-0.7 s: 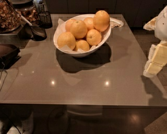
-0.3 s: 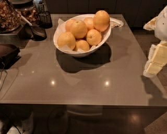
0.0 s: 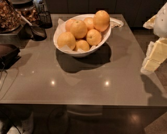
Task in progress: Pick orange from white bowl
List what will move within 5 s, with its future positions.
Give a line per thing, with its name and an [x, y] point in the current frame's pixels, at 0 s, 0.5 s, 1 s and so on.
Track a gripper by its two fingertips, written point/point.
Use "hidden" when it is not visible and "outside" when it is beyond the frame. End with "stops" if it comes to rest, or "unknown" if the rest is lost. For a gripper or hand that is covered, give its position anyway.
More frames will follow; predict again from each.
robot gripper: [145, 72]/[144, 26] [129, 56]/[132, 17] [122, 49]/[127, 13] [112, 41]/[114, 4] [107, 38]/[107, 1] [102, 37]/[103, 0] [97, 34]/[97, 1] [91, 30]/[87, 2] [86, 30]/[82, 5] [82, 31]/[78, 10] [81, 32]/[76, 13]

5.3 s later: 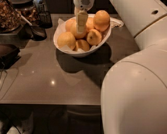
orange: [79, 29] [79, 29] [79, 29] [79, 29] [79, 29] [79, 29] [80, 27] [81, 24] [81, 21] [83, 21] [84, 22]
robot gripper: [80, 33]/[76, 15] [80, 34]/[76, 17] [81, 36]/[76, 20] [81, 40]/[77, 24] [80, 40]/[77, 25] [80, 39]/[78, 25] [81, 37]/[79, 23] [82, 34]/[80, 20] [82, 32]/[80, 16] [84, 32]/[82, 16] [84, 35]/[83, 17]

